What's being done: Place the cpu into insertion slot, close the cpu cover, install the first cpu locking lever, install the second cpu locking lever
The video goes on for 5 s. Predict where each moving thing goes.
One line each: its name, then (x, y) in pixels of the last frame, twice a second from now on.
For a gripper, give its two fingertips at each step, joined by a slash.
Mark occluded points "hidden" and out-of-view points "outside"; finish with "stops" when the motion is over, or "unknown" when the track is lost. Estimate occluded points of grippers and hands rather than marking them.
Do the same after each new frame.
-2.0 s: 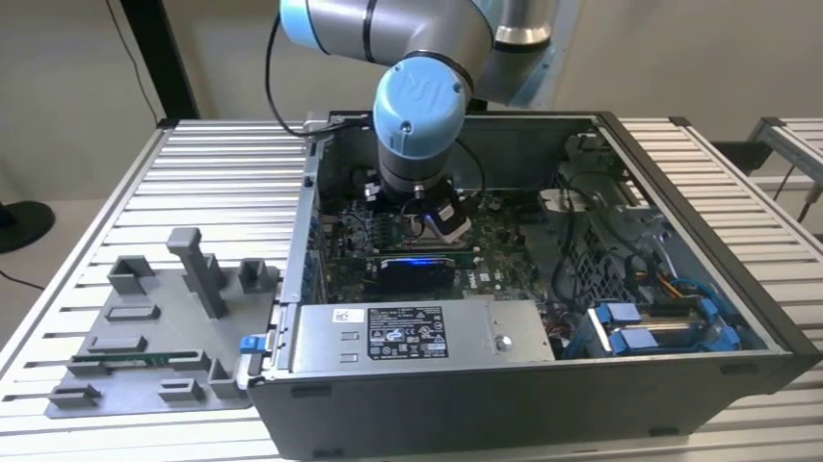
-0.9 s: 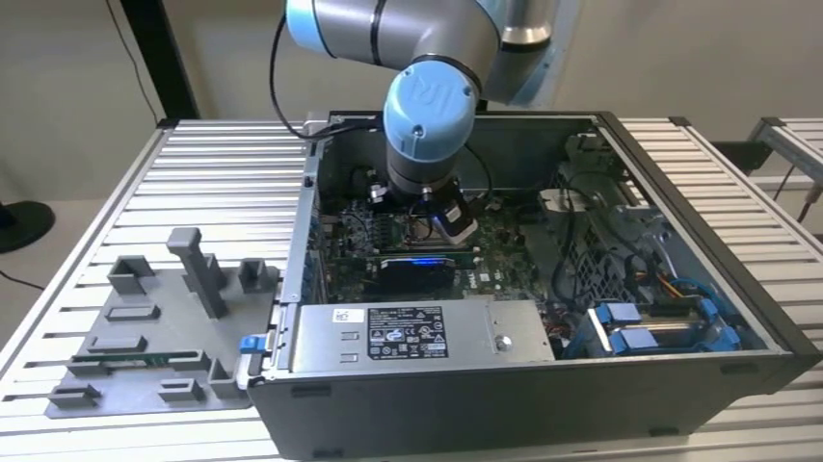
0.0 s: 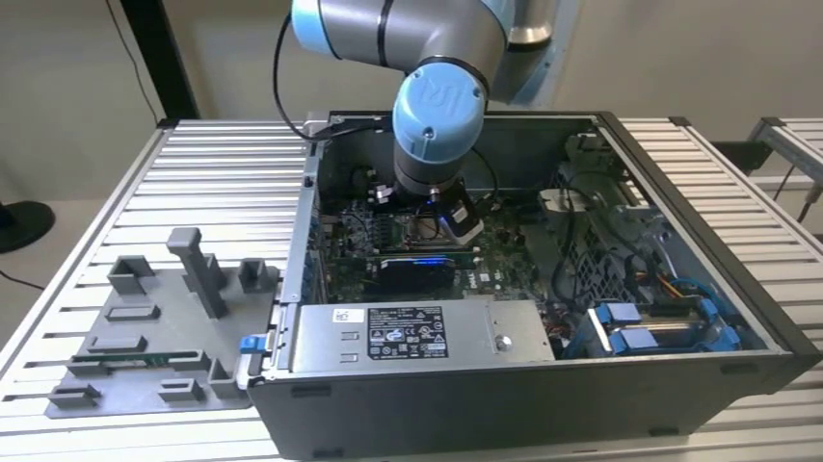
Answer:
gripper: (418, 210)/(418, 210) (421, 210)/(421, 210) (423, 210)/(423, 210) (425, 210)/(425, 210) (427, 210)/(427, 210) (429, 210)/(429, 210) (432, 210)/(432, 210) (434, 208)/(434, 208) (434, 204)/(434, 204) (433, 195)/(433, 195) (422, 194)/(422, 194)

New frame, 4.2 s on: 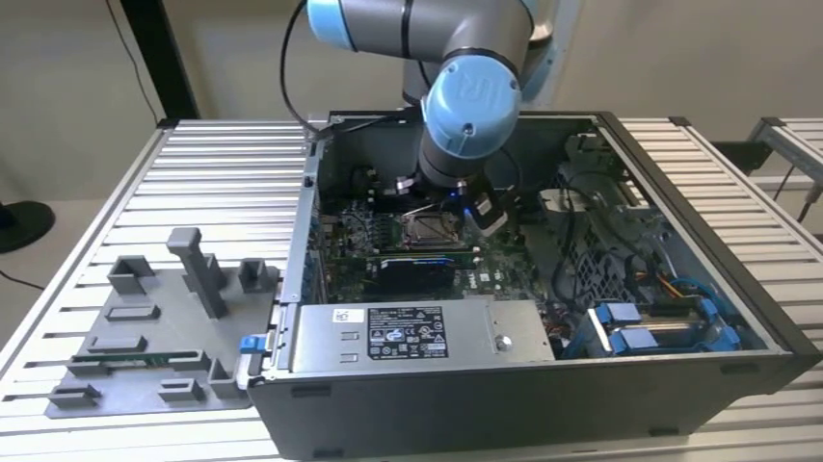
gripper: (434, 200)/(434, 200) (430, 195)/(430, 195) (416, 194)/(416, 194) (403, 195)/(403, 195) (401, 199)/(401, 199) (401, 203)/(401, 203) (400, 206)/(400, 206) stops

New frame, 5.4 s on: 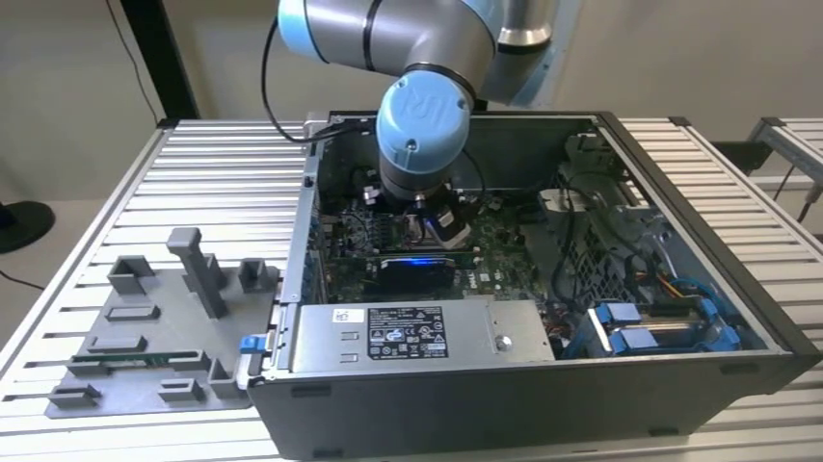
gripper: (405, 210)/(405, 210) (408, 210)/(408, 210) (410, 211)/(410, 211) (413, 211)/(413, 211) (415, 211)/(415, 211) (417, 211)/(417, 211) (419, 212)/(419, 212) (421, 212)/(421, 212) stops

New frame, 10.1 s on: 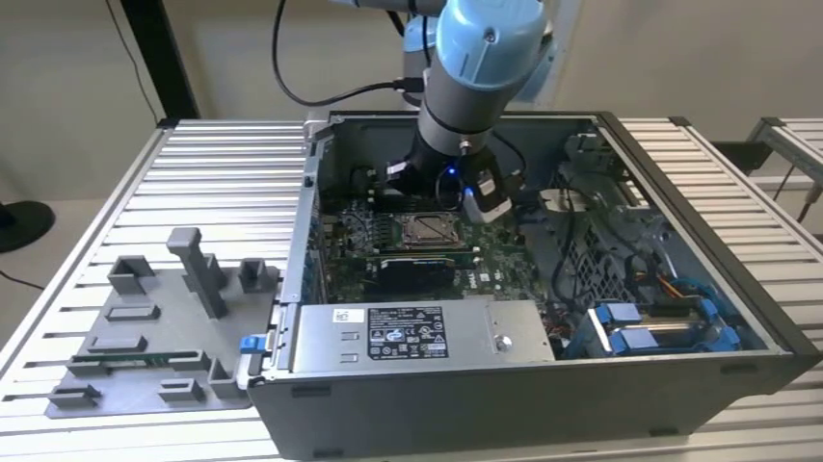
gripper: (425, 203)/(425, 203) (425, 210)/(425, 210) (426, 218)/(426, 218) (427, 224)/(427, 224) (427, 222)/(427, 222) (427, 215)/(427, 215) (422, 215)/(422, 215) (418, 216)/(418, 216) (417, 219)/(417, 219) (414, 218)/(414, 218) (409, 220)/(409, 220)

